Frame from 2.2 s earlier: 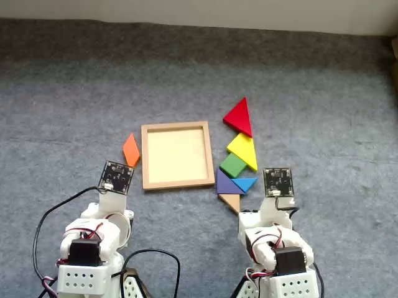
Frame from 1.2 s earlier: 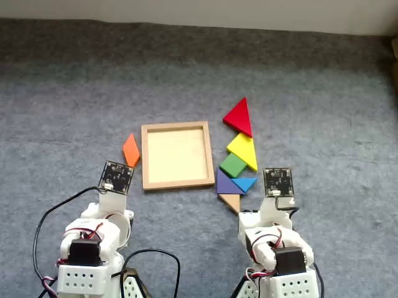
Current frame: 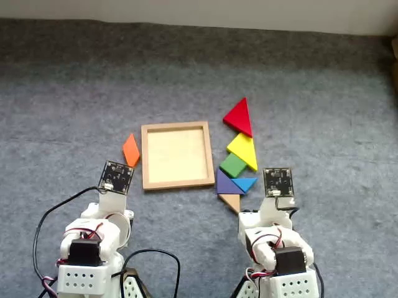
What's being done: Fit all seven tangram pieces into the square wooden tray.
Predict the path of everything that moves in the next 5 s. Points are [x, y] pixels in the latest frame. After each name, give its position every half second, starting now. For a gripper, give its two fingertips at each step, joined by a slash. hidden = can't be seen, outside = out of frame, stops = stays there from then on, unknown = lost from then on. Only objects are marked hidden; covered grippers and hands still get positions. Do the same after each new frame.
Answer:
right gripper: [256, 228]/[264, 228] [256, 228]/[264, 228] [256, 228]/[264, 228] [264, 212]/[273, 211] [267, 166]/[276, 165] [260, 154]/[271, 152] [236, 147]/[253, 143] [226, 150]/[249, 145] [226, 153]/[249, 147] [229, 152]/[253, 147] [233, 151]/[257, 147]

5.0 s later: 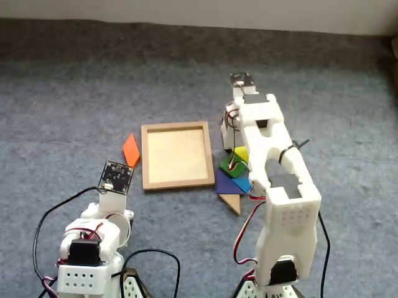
large yellow triangle: [250, 151] [259, 150] [230, 146] [206, 151] [199, 153] [198, 154] [198, 155] [198, 156] [200, 155] [201, 154] [203, 153]
right gripper: [233, 151]/[257, 147] [243, 151]/[266, 145] [215, 146]/[239, 138] [191, 152]/[213, 142] [184, 154]/[206, 144] [182, 156]/[205, 145] [181, 157]/[204, 146] [183, 157]/[205, 146] [195, 153]/[215, 144] [205, 147]/[224, 140] [215, 138]/[234, 133]

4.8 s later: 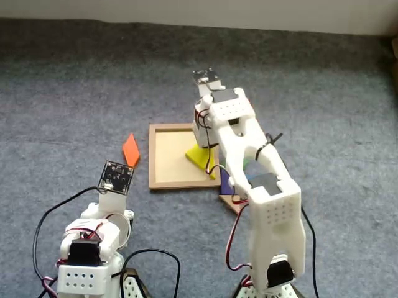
large red triangle: [239, 120] [239, 120] [239, 120] [239, 120] hidden [243, 122] [244, 125] [247, 132] stops
right gripper: [210, 146]/[229, 140] [223, 127]/[242, 122] [229, 115]/[250, 110] [227, 121]/[250, 116] [228, 126]/[251, 121] [229, 122]/[252, 117] [231, 124]/[253, 119] [234, 128]/[257, 123] [228, 129]/[254, 123] [228, 133]/[255, 127] [228, 135]/[255, 128]

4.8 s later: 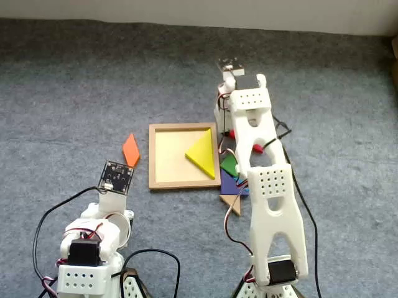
large red triangle: [248, 133] [249, 134] [249, 133] [250, 129] [259, 121] hidden [258, 115] [258, 115] hidden [250, 119] [253, 123]
right gripper: [228, 134]/[255, 128] [229, 137]/[255, 129] [229, 138]/[256, 129] [225, 136]/[255, 126] [214, 139]/[249, 126] [233, 134]/[265, 122] [240, 134]/[269, 121] [239, 133]/[267, 120] [244, 132]/[272, 120] [244, 114]/[270, 108] [244, 115]/[269, 111]

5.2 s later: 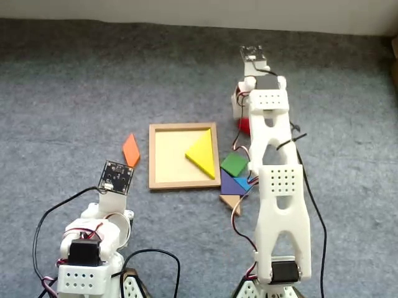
large red triangle: [254, 125] [267, 142] [274, 154] [280, 169] hidden hidden [283, 176] [284, 178] [283, 181] [283, 181] [284, 185]
right gripper: [244, 121]/[269, 117] [249, 138]/[277, 129] [257, 151]/[284, 142] [266, 173]/[290, 165] [270, 184]/[294, 173] [271, 192]/[296, 178] [266, 187]/[293, 174] [267, 183]/[294, 171] [260, 177]/[292, 164] [261, 185]/[294, 171] [267, 189]/[296, 176]

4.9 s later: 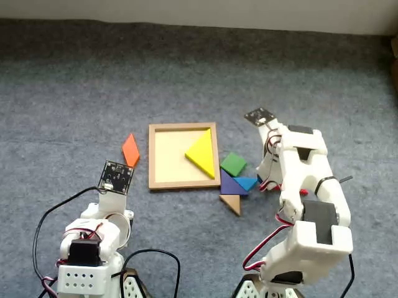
large red triangle: [284, 183] [284, 191] [287, 202] [281, 201] [291, 209] [300, 218] [301, 222] [300, 223] [301, 220] hidden hidden
right gripper: [267, 189]/[296, 176] [269, 190]/[297, 176] [272, 196]/[299, 183] [275, 219]/[302, 202] [283, 211]/[308, 195] [288, 204]/[313, 189] [294, 216]/[321, 205] [295, 239]/[325, 228] [287, 241]/[318, 227] [289, 216]/[316, 204] [290, 214]/[315, 203]

